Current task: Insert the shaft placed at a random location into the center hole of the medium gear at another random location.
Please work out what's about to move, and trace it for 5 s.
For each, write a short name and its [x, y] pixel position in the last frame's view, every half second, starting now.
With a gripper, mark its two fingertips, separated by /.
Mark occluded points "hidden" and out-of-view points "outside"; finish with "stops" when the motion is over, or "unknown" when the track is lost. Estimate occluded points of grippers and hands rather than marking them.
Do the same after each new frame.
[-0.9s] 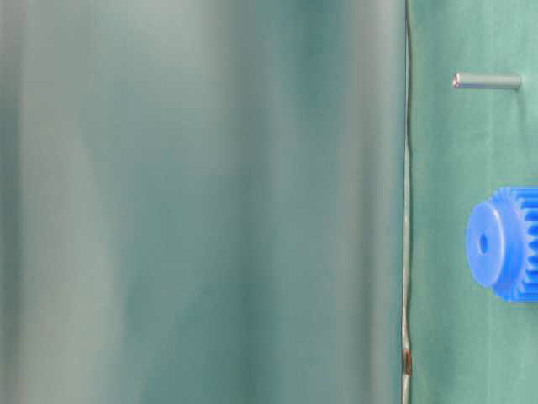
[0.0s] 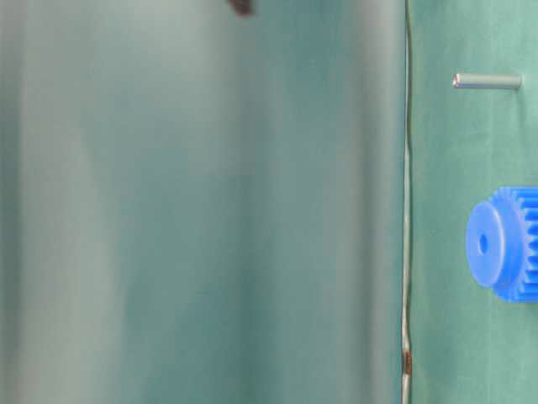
silver metal shaft: [488, 81] [488, 81] [488, 81] [486, 81] [486, 82] [415, 87] [400, 93] [403, 174] [413, 233] [420, 245] [449, 246]
black robot gripper: outside outside outside [462, 88]/[458, 85] [462, 88]/[458, 85] [392, 93]/[389, 91] [377, 100]/[375, 97] [378, 181]/[375, 178] [386, 240]/[383, 238] [392, 252]/[390, 250] [420, 258]/[417, 255]

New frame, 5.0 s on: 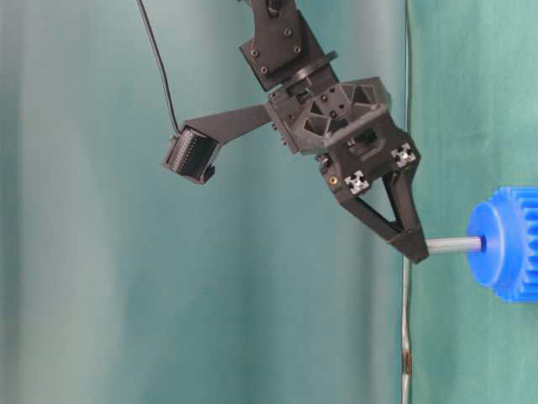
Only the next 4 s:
silver metal shaft: [450, 246] [419, 247] [441, 246] [473, 245] [497, 243] [504, 242] stops
black robot gripper: [420, 258]/[418, 255] [392, 257]/[389, 254] [413, 257]/[411, 254] [445, 255]/[442, 252] [469, 253]/[466, 251] [476, 253]/[472, 250] [476, 252]/[472, 250] [469, 255]/[458, 248] [464, 257]/[446, 247]

